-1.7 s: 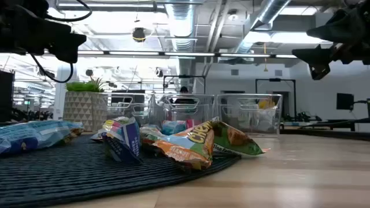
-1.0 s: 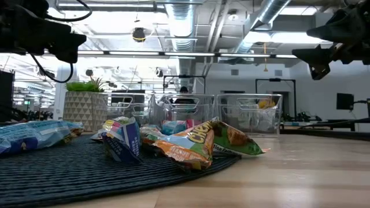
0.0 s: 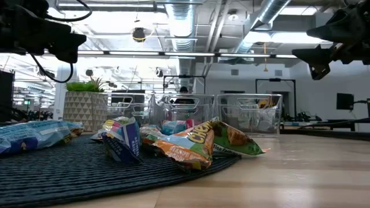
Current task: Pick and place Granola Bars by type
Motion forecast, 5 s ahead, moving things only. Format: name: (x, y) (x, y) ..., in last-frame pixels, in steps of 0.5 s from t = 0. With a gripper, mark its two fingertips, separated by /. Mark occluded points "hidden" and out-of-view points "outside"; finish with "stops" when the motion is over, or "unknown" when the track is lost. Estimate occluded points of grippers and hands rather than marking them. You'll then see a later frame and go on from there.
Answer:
white and yellow granola bar: (105, 135) (105, 135) (105, 135) (105, 135) (105, 135) (105, 135) (105, 135) (105, 135) (107, 135) (109, 132) (134, 78)
dark green granola bar: (233, 139) (233, 139) (233, 139) (233, 139) (233, 139) (233, 139) (233, 139) (234, 139) (239, 140) (243, 141) (243, 141)
robot's left gripper: (86, 39)/(72, 32) (83, 45)/(70, 30) (84, 63)/(80, 43) (106, 66)/(113, 54) (106, 97)/(119, 91) (109, 123)/(124, 119) (107, 126)/(122, 123) (108, 140)/(123, 138) (111, 140)/(123, 138) (117, 134)/(121, 133) (148, 77)/(151, 74)

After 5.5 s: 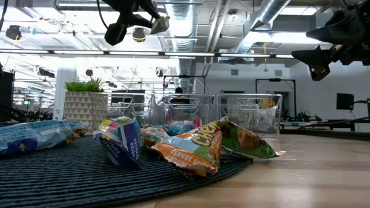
white and yellow granola bar: (160, 25) (151, 55) (125, 78) (114, 105) (114, 116) hidden hidden hidden hidden hidden hidden
robot's left gripper: (165, 30)/(167, 26) (152, 56)/(155, 54) (127, 79)/(129, 78) (119, 103)/(121, 102) (113, 111)/(120, 111) (121, 103)/(130, 101) (137, 68)/(145, 62) (138, 28)/(142, 12) (98, 22)/(108, 2) (27, 64)/(41, 58) (15, 93)/(29, 93)

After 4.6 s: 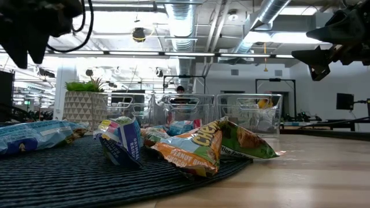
pale blue and white granola bar: hidden hidden hidden hidden hidden (18, 123) (36, 107) (80, 80) (105, 72) (131, 65) (133, 84)
robot's left gripper: (24, 68)/(37, 64) (15, 102)/(31, 102) (18, 120)/(44, 119) (14, 130)/(41, 128) (19, 131)/(38, 130) (27, 131)/(32, 130) (47, 114)/(50, 113) (111, 58)/(113, 55) (133, 33)/(134, 29) (131, 61)/(132, 59) (135, 80)/(137, 79)

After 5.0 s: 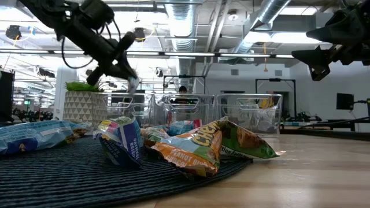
pale blue and white granola bar: (133, 84) (126, 103) hidden hidden hidden hidden hidden hidden hidden hidden hidden
robot's left gripper: (135, 80)/(137, 79) (131, 97)/(133, 96) (129, 99)/(135, 95) (150, 63)/(154, 56) (137, 49)/(143, 41) (75, 75)/(85, 72) (55, 99)/(64, 100) (56, 114)/(72, 116) (57, 127)/(73, 128) (57, 134)/(73, 135) (63, 134)/(68, 134)

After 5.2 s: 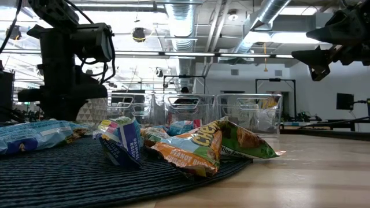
white and green granola bar: hidden (67, 95) (115, 63) (145, 43) (141, 56) (132, 83) (128, 112) hidden hidden hidden hidden
robot's left gripper: (64, 134)/(67, 135) (82, 115)/(85, 115) (130, 70)/(132, 68) (159, 41)/(160, 38) (147, 61)/(149, 59) (136, 85)/(138, 84) (133, 102)/(140, 100) (140, 92)/(147, 88) (150, 54)/(153, 45) (130, 19)/outside (71, 58)/(81, 44)

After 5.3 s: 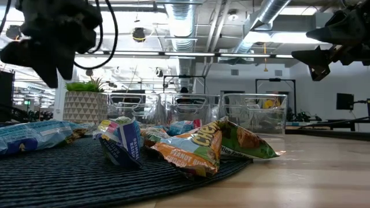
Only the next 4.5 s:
red and blue granola bar: (74, 129) (74, 129) (74, 129) (74, 129) (73, 121) (72, 112) (71, 104) (131, 44) (165, 10) (178, 24)
purple oatmeal raisin bar: (120, 142) (120, 142) (120, 142) (120, 142) (125, 142) (131, 143) (136, 144) stops
orange Chewy peanut butter bar: (192, 149) (192, 149) (192, 149) (192, 149) (201, 150) (211, 152) (220, 153) stops
dark green granola bar: (243, 141) (243, 141) (243, 141) (243, 141) (251, 142) (260, 143) (268, 143) stops
robot's left gripper: (56, 88)/(68, 81) (64, 109)/(74, 106) (58, 124)/(71, 123) (60, 130)/(74, 129) (61, 139)/(70, 140) (64, 138)/(68, 138) (87, 113)/(90, 111) (148, 54)/(151, 49) (171, 12)/(172, 5) (182, 28)/(184, 23)

